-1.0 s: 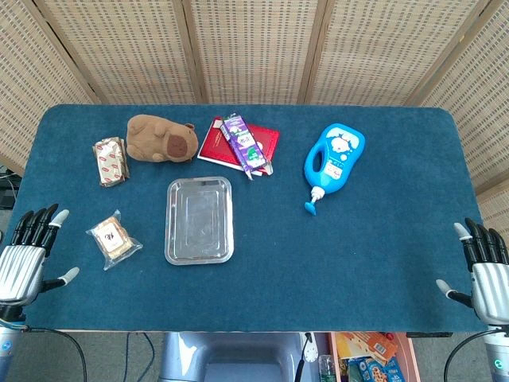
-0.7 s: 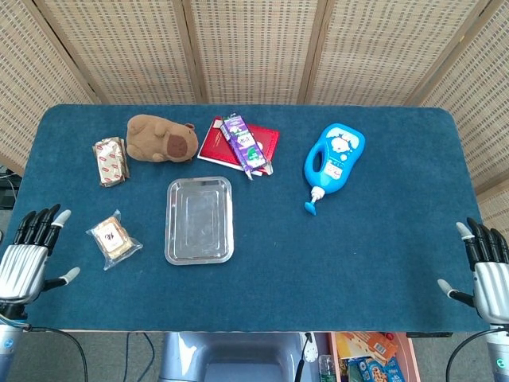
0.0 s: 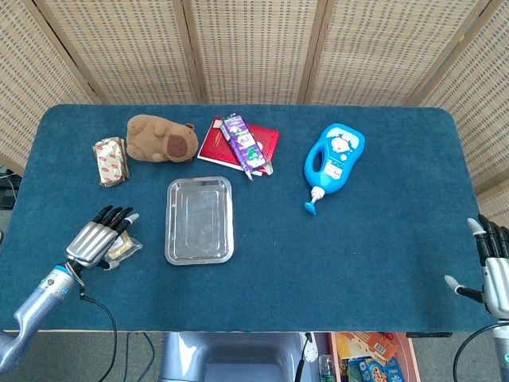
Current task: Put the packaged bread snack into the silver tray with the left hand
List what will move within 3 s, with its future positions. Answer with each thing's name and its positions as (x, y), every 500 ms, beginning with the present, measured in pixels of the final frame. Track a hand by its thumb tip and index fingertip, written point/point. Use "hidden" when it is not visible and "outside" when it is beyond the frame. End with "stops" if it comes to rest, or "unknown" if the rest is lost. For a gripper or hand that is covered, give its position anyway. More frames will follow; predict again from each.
packaged bread snack in clear wrapper: (114, 240) (112, 240) (104, 230) (164, 221) (192, 219) stops
left robot hand: (110, 267)/(138, 216) (107, 262)/(131, 214) (103, 246)/(111, 213) (161, 236)/(170, 202) (179, 228)/(186, 186) (130, 230)/(127, 174) (75, 247)/(58, 189)

